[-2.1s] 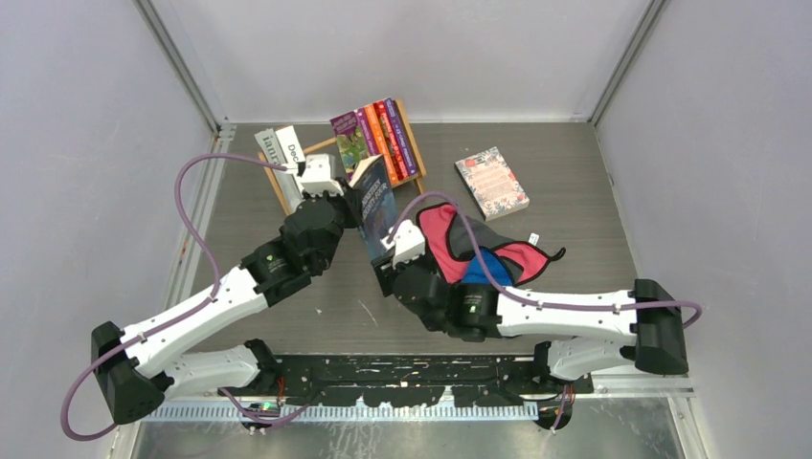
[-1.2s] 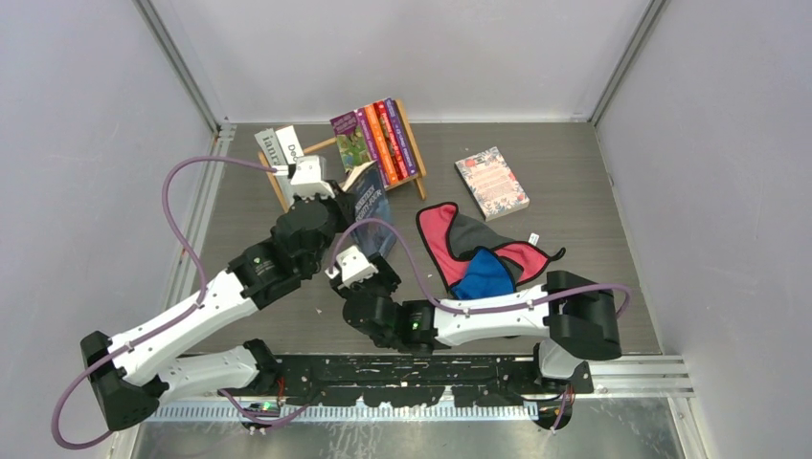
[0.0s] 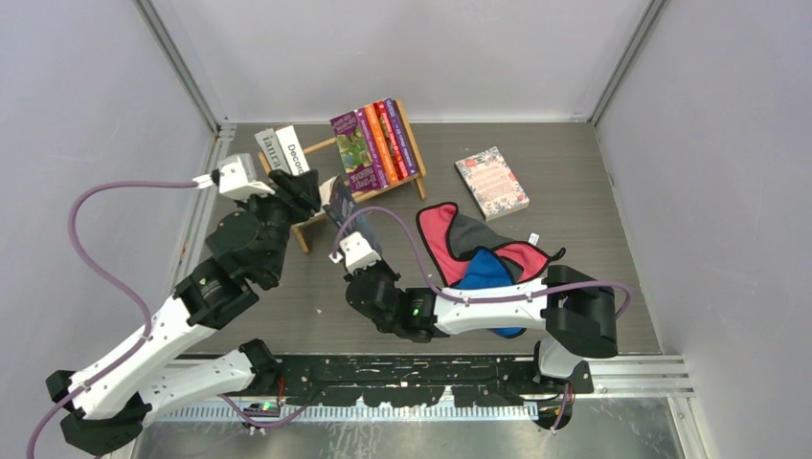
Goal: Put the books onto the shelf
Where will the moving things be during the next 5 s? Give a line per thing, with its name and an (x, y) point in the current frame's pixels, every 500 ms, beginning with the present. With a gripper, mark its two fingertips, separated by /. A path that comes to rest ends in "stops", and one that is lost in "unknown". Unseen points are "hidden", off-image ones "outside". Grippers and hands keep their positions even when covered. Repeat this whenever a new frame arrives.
dark blue book: (349, 217) (347, 181) (337, 153) (333, 139) (340, 142) (339, 146) (339, 149) (337, 151) (337, 154) stops
robot's left gripper: (293, 176)/(314, 169) (263, 176)/(283, 168) (255, 188)/(275, 180) (252, 196)/(271, 188) (256, 198)/(275, 191) (256, 199)/(275, 191) (257, 200)/(277, 192) (260, 200)/(279, 192) (260, 204)/(279, 196) (292, 202)/(311, 198) (337, 208)/(356, 207)
robot's right gripper: (365, 256)/(371, 252) (368, 228)/(374, 225) (357, 177)/(364, 175) (346, 180)/(352, 178) (354, 173)/(360, 171) (356, 173)/(362, 171) (358, 172)/(363, 170) (353, 169)/(371, 162) (354, 153)/(374, 147) (401, 152)/(429, 151) (491, 158)/(515, 168)

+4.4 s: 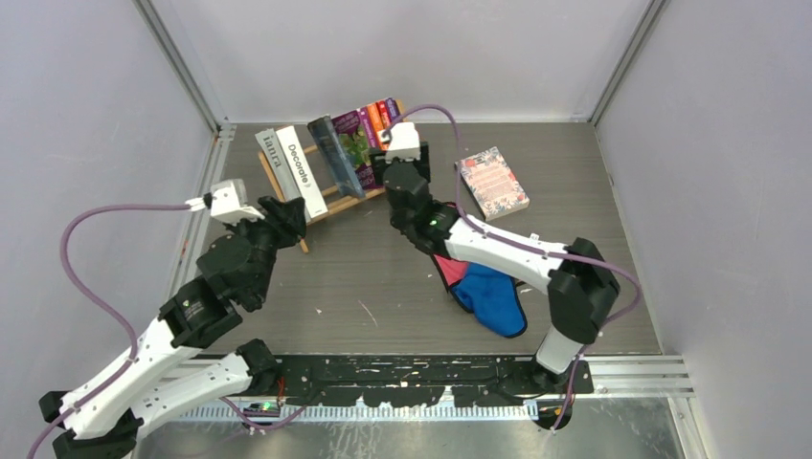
robot's left gripper: (284, 201)/(303, 197) (327, 206)/(345, 204) (348, 208)/(367, 208) (297, 201)/(315, 196) (286, 206)/(303, 200) stops
robot's right gripper: (388, 153)/(416, 150) (476, 154)/(501, 163) (503, 164)/(525, 175) (393, 139)/(418, 136) (343, 172)/(364, 162) (330, 178)/(350, 166) (331, 172)/(351, 161) (343, 168)/(349, 165) (351, 164)/(356, 161) (352, 163)/(366, 155) (351, 164)/(372, 153)

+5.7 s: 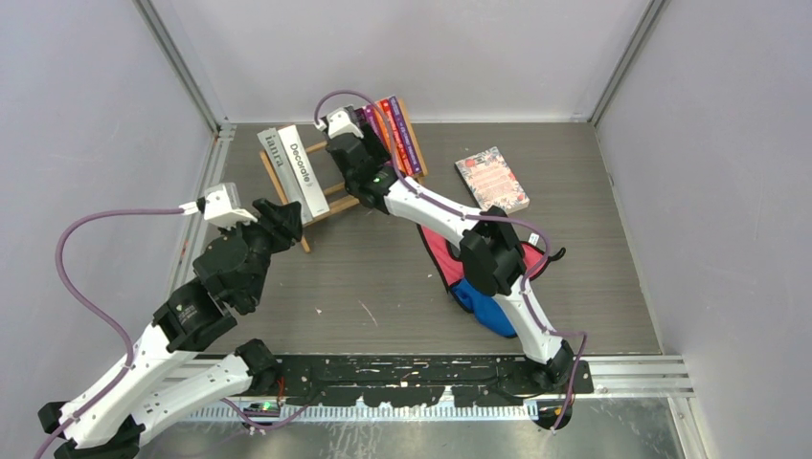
robot's left gripper: (278, 207)/(298, 201) (278, 208)/(298, 202) (280, 208)/(301, 202) (318, 211)/(341, 208) (376, 214)/(394, 215) (425, 212)/(442, 216) (455, 205)/(472, 210) (458, 199)/(475, 203) (461, 192)/(478, 194) stops
robot's right gripper: (360, 153)/(381, 142) (367, 153)/(386, 142) (372, 144)/(394, 134) (412, 141)/(439, 136) (502, 155)/(529, 163) (519, 176)/(543, 187) (513, 180)/(535, 192) (512, 180)/(534, 193) (506, 185)/(527, 198) (501, 188)/(521, 202) (490, 195)/(508, 208)

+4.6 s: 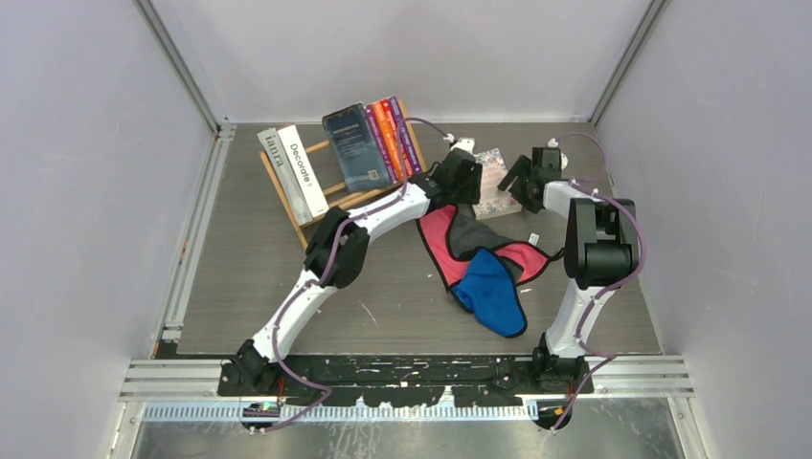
robot's left gripper: (461, 192)/(478, 194) (459, 192)/(476, 194) (454, 191)/(471, 193) (452, 190)/(469, 191) (451, 189)/(468, 190) (448, 189)/(466, 191) (447, 193)/(473, 194) (458, 181)/(490, 181) (463, 185)/(495, 182) (466, 182)/(497, 177) (471, 184)/(499, 176)
robot's right gripper: (499, 189)/(520, 204) (489, 196)/(506, 208) (483, 193)/(496, 205) (477, 183)/(490, 196) (474, 189)/(486, 201) (478, 195)/(482, 199) (490, 195)/(493, 200) (509, 186)/(510, 192) (508, 184)/(507, 190) (508, 183)/(507, 189) (503, 181)/(501, 187)

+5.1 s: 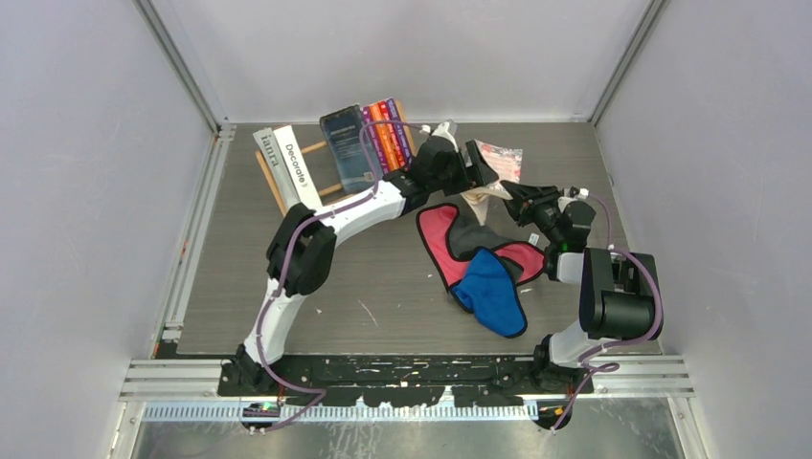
pink floral book: (491, 175) (490, 168) (481, 160) (431, 161) (387, 152) (349, 137) (328, 133) (327, 133) (326, 140) (329, 146) (331, 151)
robot's left gripper: (473, 185)/(498, 177) (477, 179)/(483, 177) (465, 178)/(472, 177) (413, 189)/(422, 189) (371, 170)/(381, 170) (345, 166)/(355, 165) (331, 158)/(340, 157) (331, 158)/(339, 156) (331, 162)/(339, 161) (336, 168)/(343, 167) (338, 169)/(346, 167)
robot's right gripper: (501, 182)/(499, 187) (496, 187)/(494, 193) (490, 185)/(487, 197) (485, 182)/(485, 195) (473, 186)/(476, 198) (450, 184)/(457, 195) (441, 176)/(449, 186) (436, 175)/(445, 184) stops

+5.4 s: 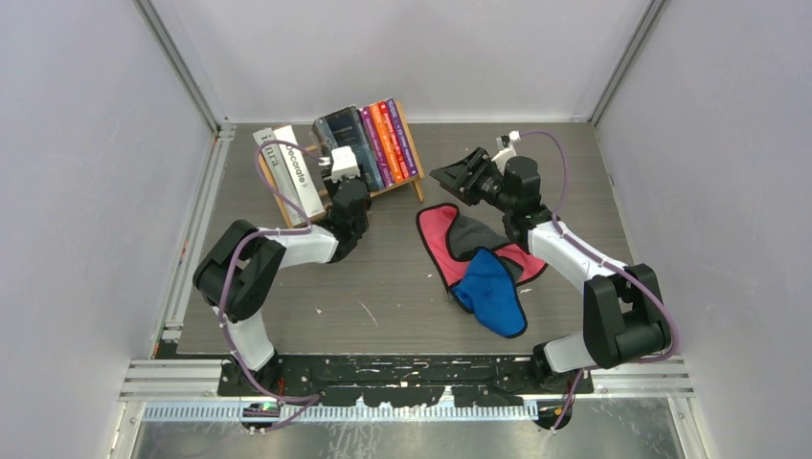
robot's left gripper: (336, 174)/(352, 170) (336, 174)/(352, 170) (340, 170)/(348, 169) (336, 174)/(344, 172) (344, 165)/(352, 165) (343, 172)/(351, 171) (340, 174)/(355, 171) (338, 176)/(358, 172) (338, 167)/(358, 161) (337, 160)/(357, 155) (336, 156)/(356, 151)

